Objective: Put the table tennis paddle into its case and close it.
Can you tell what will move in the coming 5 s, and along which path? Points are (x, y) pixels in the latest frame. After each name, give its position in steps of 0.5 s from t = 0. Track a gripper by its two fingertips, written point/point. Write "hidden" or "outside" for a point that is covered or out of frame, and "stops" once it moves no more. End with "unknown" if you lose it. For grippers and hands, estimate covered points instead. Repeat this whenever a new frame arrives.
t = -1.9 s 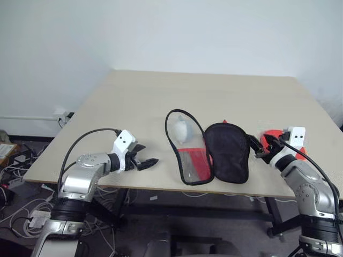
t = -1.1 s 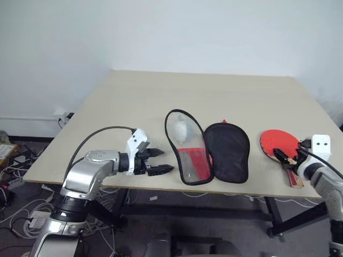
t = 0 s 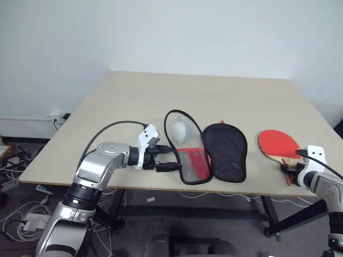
red table tennis paddle: (281, 150) (264, 122) (227, 137) (230, 141) (231, 144) stops
red and black paddle case: (206, 150) (206, 150) (208, 150) (209, 149) (212, 149) (217, 147) (227, 150) (231, 151) stops
white and blue plush zipper charm: (181, 131) (181, 131) (184, 130) (185, 130) (188, 129) stops
left gripper: (182, 167)/(174, 149) (183, 167)/(175, 150) (185, 167)/(177, 150) (186, 165)/(178, 148) (186, 164)/(178, 149) (201, 165)/(193, 148) (229, 157)/(220, 143) (234, 151)/(225, 143) (233, 154)/(228, 154) (235, 157)/(221, 162) (216, 145)/(203, 152)
right gripper: (281, 167)/(289, 168) (263, 140)/(272, 140) (227, 149)/(235, 148) (230, 153)/(238, 152) (227, 155)/(242, 155) (252, 92)/(261, 94) (270, 78)/(278, 80) (266, 90)/(277, 94) (252, 114)/(271, 120) (268, 134)/(290, 133) (267, 138)/(289, 139)

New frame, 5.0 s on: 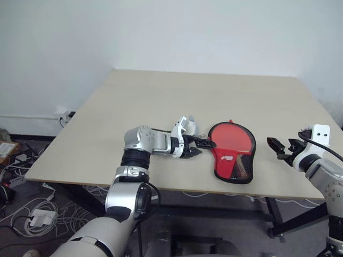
red table tennis paddle: (233, 146) (234, 146) (234, 146) (235, 147) (237, 148) (242, 156) (246, 164) (250, 171) (249, 172) stops
red and black paddle case: (233, 152) (234, 152) (234, 152) (235, 152) (237, 153) (241, 162) (245, 170) (249, 177) (248, 178) stops
white and blue plush zipper charm: (189, 129) (190, 129) (190, 129) (192, 130) (193, 131) (198, 135) (203, 139) (206, 143) stops
left gripper: (216, 145)/(203, 152) (234, 158)/(217, 164) (227, 159)/(212, 165) (228, 163)/(217, 168) (229, 169)/(223, 172) (235, 181)/(228, 185) (240, 193)/(233, 197) (242, 197)/(236, 200) (229, 171)/(224, 175) (216, 146)/(212, 149) (208, 134)/(205, 137)
right gripper: (267, 138)/(289, 139) (269, 136)/(290, 139) (267, 138)/(289, 141) (267, 138)/(289, 141) (268, 137)/(289, 140) (269, 137)/(291, 141) (270, 138)/(292, 141) (268, 139)/(289, 143) (253, 145)/(270, 146) (237, 150)/(250, 150) (230, 152)/(240, 151)

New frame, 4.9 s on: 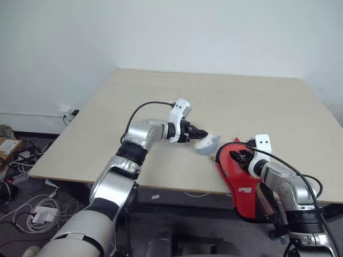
white and blue plush zipper charm: (206, 145) (207, 146) (207, 147) (208, 139) (212, 126) (220, 129) (229, 131) (238, 139) (238, 146) stops
left gripper: (208, 133)/(205, 137) (208, 138)/(205, 141) (207, 142)/(204, 145) (208, 135)/(206, 138) (212, 123)/(210, 126) (221, 125)/(218, 128) (230, 129)/(227, 131) (239, 131)/(234, 129) (234, 135)/(229, 128) (235, 155)/(232, 146) (240, 169)/(237, 159)
right gripper: (229, 152)/(240, 150) (232, 153)/(241, 151) (236, 154)/(242, 152) (234, 156)/(240, 154) (232, 159)/(238, 157) (232, 160)/(238, 158) (231, 162)/(238, 159) (231, 162)/(238, 160) (232, 162)/(245, 159) (235, 150)/(252, 148) (235, 142)/(251, 141)

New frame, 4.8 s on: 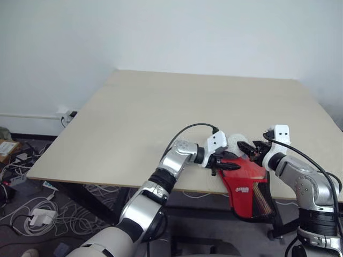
red table tennis paddle: (247, 175) (247, 175) (247, 175) (248, 175) (249, 175) (251, 176) (253, 177) stops
red and black paddle case: (247, 180) (247, 180) (247, 180) (247, 180) (248, 180) (250, 182) (252, 183) stops
white and blue plush zipper charm: (236, 146) (235, 145) (234, 145) (255, 141) (275, 137) (292, 169) (300, 189) (301, 215) (298, 239) (292, 254) (286, 255)
left gripper: (241, 167)/(238, 157) (238, 171)/(236, 161) (236, 175)/(234, 164) (236, 174)/(233, 164) (236, 173)/(233, 163) (238, 174)/(234, 164) stops
right gripper: (237, 142)/(253, 141) (233, 142)/(248, 141) (232, 142)/(242, 141) (253, 139)/(260, 137) (274, 137)/(279, 134) (292, 167)/(298, 166) (300, 188)/(307, 186) (300, 216)/(308, 211) (300, 239)/(307, 234) (296, 251)/(302, 247) (287, 242)/(294, 230)

